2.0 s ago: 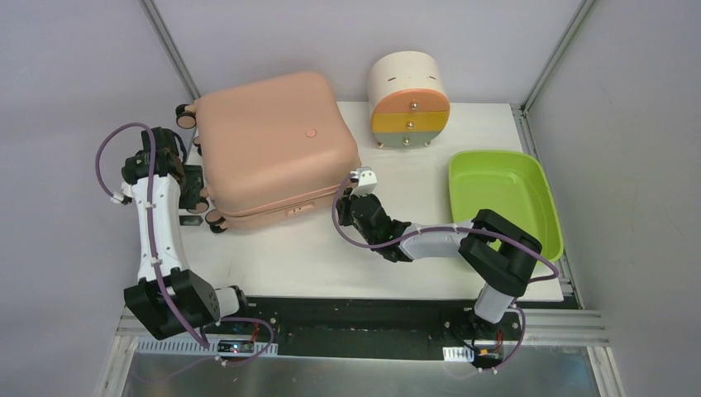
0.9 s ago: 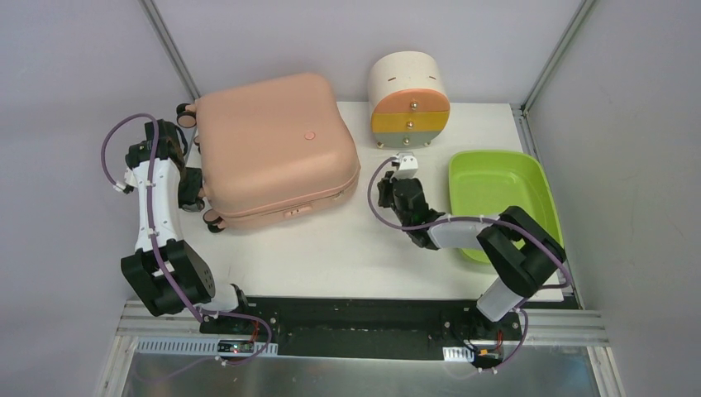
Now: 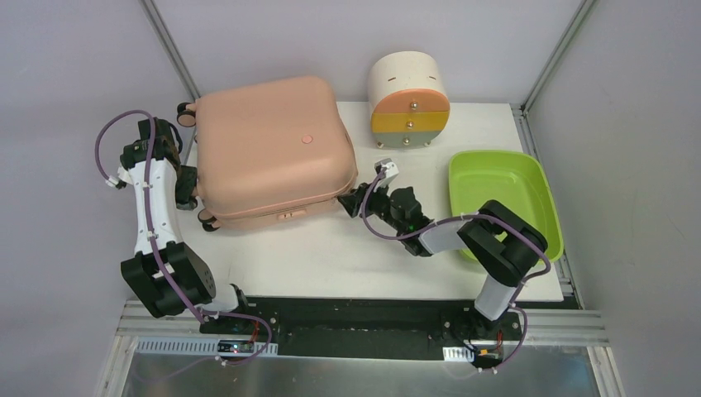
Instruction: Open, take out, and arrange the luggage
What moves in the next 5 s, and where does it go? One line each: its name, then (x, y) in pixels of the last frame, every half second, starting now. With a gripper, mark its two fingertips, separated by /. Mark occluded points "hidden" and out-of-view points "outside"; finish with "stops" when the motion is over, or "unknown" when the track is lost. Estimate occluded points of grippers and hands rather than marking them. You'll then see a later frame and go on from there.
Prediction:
pink hard-shell suitcase: (269, 154) (269, 154) (269, 154) (269, 154) (269, 153) (269, 153) (269, 149) (268, 149) (262, 155) (257, 159) (256, 159)
robot's left gripper: (190, 206)/(194, 190) (190, 207)/(194, 190) (190, 207)/(194, 189) (191, 207)/(195, 190) (189, 207)/(193, 190) (184, 206)/(189, 189) (170, 184)/(180, 167) (163, 182)/(186, 162) (206, 230)/(215, 215) (232, 251)/(237, 239) (235, 232)/(240, 219)
robot's right gripper: (337, 197)/(349, 192) (324, 215)/(336, 209) (322, 211)/(337, 205) (326, 203)/(329, 202) (343, 197)/(343, 197) (355, 185)/(355, 185) (347, 187)/(347, 187) (339, 198)/(339, 198) (321, 220)/(321, 220) (310, 232)/(310, 232) (310, 232)/(310, 232)

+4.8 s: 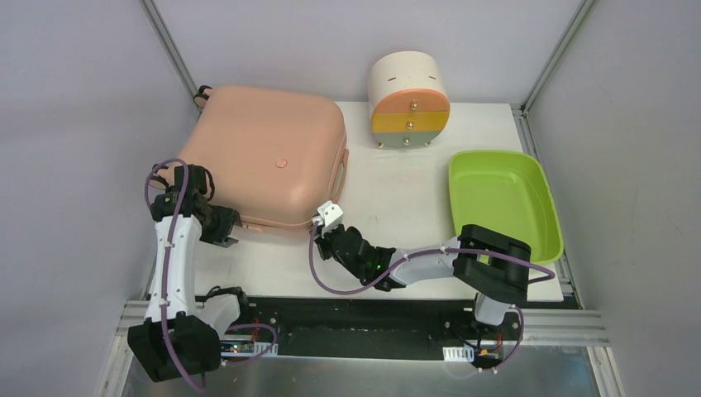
pink hard-shell suitcase: (256, 159) (256, 158) (256, 159) (256, 159) (256, 160) (256, 161) (254, 162) (259, 167) (260, 170) stops
robot's left gripper: (235, 239)/(239, 226) (238, 232)/(243, 216) (239, 233)/(244, 213) (248, 227)/(249, 224) (244, 233)/(245, 229) (242, 235)/(244, 231) (231, 237)/(233, 233) (219, 242)/(222, 238) (218, 243)/(222, 239) (216, 242)/(219, 239) (216, 233)/(220, 227)
robot's right gripper: (310, 232)/(310, 232) (310, 232)/(310, 232) (309, 232)/(309, 232) (310, 232)/(310, 232) (333, 213)/(333, 213) (347, 170)/(347, 170) (356, 144)/(356, 144) (362, 154)/(362, 154) (355, 142)/(355, 142) (345, 135)/(345, 135) (359, 122)/(378, 113)

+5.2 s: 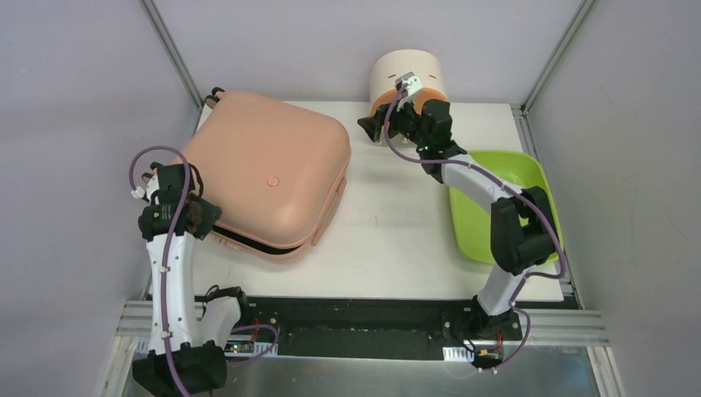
pink hard-shell suitcase: (260, 174) (260, 174) (261, 172) (261, 172) (257, 171) (254, 171) (250, 169) (244, 163) (239, 159) (238, 156) (237, 151)
robot's left gripper: (211, 225)/(217, 217) (212, 226)/(219, 215) (211, 204)/(219, 192) (213, 196)/(220, 185) (204, 197)/(217, 178) (191, 211)/(205, 184) (209, 211)/(215, 177) (186, 177)/(203, 153) (210, 170)/(238, 184) (224, 165)/(243, 188) (225, 151)/(241, 177)
robot's right gripper: (358, 120)/(378, 108) (337, 181)/(356, 155) (320, 207)/(337, 177) (322, 220)/(336, 191) (318, 214)/(331, 188) (313, 202)/(330, 177) (309, 195)/(326, 172) (304, 181)/(325, 160) (303, 163)/(327, 146) (310, 156)/(334, 141) (315, 142)/(340, 130)

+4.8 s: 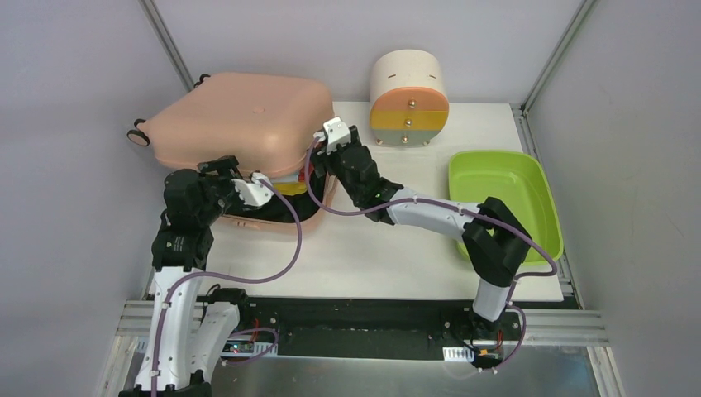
pink hard-shell suitcase: (238, 154) (237, 148) (237, 142) (238, 139) (238, 139) (238, 139) (237, 140) (234, 143) (226, 147) (223, 135) (222, 125)
robot's left gripper: (227, 156)/(243, 182) (226, 145)/(240, 166) (236, 129)/(236, 130) (235, 114)/(235, 115) (237, 112)/(237, 113) (237, 113)/(238, 114) (236, 114)/(236, 114) (230, 118)/(230, 118) (221, 117)/(222, 118) (217, 71)/(220, 74) (208, 28)/(218, 37)
robot's right gripper: (314, 149)/(338, 136) (311, 121)/(338, 112) (337, 142)/(362, 141) (333, 170)/(348, 189) (314, 186)/(323, 204) (320, 193)/(329, 211) (311, 200)/(320, 217) (323, 213)/(329, 218) (330, 207)/(338, 210) (339, 196)/(347, 196) (349, 180)/(357, 178)

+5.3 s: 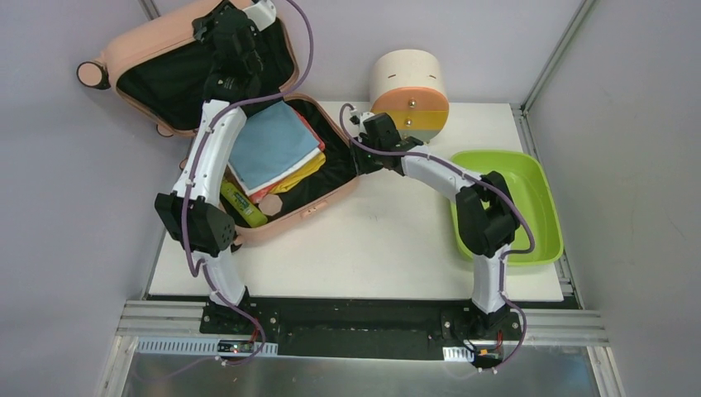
pink hard-shell suitcase: (221, 121) (221, 120) (224, 123) (228, 125) (238, 133) (244, 136) (237, 128) (228, 124) (223, 121) stops
robot's left gripper: (193, 22)/(206, 32) (184, 14)/(217, 32) (201, 21)/(226, 26) (209, 37)/(226, 41) (234, 99)/(249, 102) (243, 142)/(248, 143) (205, 72)/(209, 72) (192, 50)/(197, 49) (184, 40)/(190, 40) (183, 44)/(189, 44) (185, 49)/(191, 48)
robot's right gripper: (353, 170)/(361, 167) (355, 162)/(361, 159) (342, 145)/(360, 144) (327, 96)/(337, 100) (287, 71)/(293, 74) (281, 81)/(286, 83) (300, 116)/(313, 121) (313, 163)/(332, 168) (318, 172)/(338, 178) (316, 171)/(334, 183) (330, 172)/(342, 188)

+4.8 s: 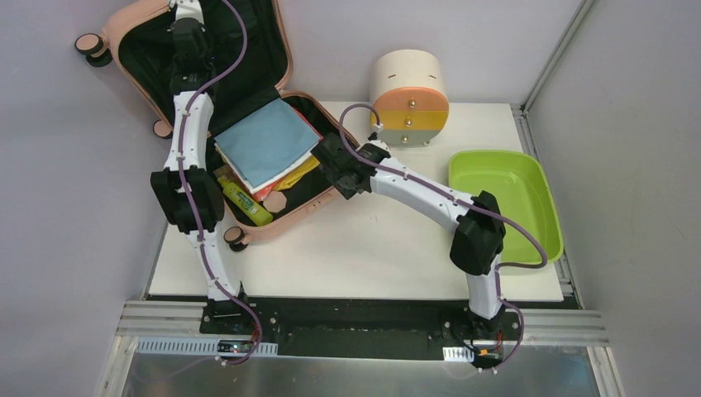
green plastic tray: (505, 207) (505, 207) (505, 207) (505, 207) (505, 207) (505, 207) (500, 209) (463, 223) (434, 223) (427, 222) (427, 222)
robot's left gripper: (184, 47)/(190, 46) (186, 50)/(192, 49) (184, 56)/(190, 55) (193, 59)/(204, 59) (205, 93)/(241, 91) (250, 179)/(284, 180) (241, 211)/(276, 209) (235, 210)/(262, 208) (230, 210)/(255, 207) (222, 182)/(247, 175) (224, 175)/(244, 164)
robot's right gripper: (328, 170)/(343, 186) (334, 185)/(342, 195) (343, 193)/(343, 193) (343, 189)/(346, 193) (369, 174)/(390, 182) (437, 196)/(462, 207) (444, 210)/(457, 215) (408, 220)/(412, 221) (381, 218)/(384, 219) (365, 212)/(384, 217) (335, 157)/(350, 169)

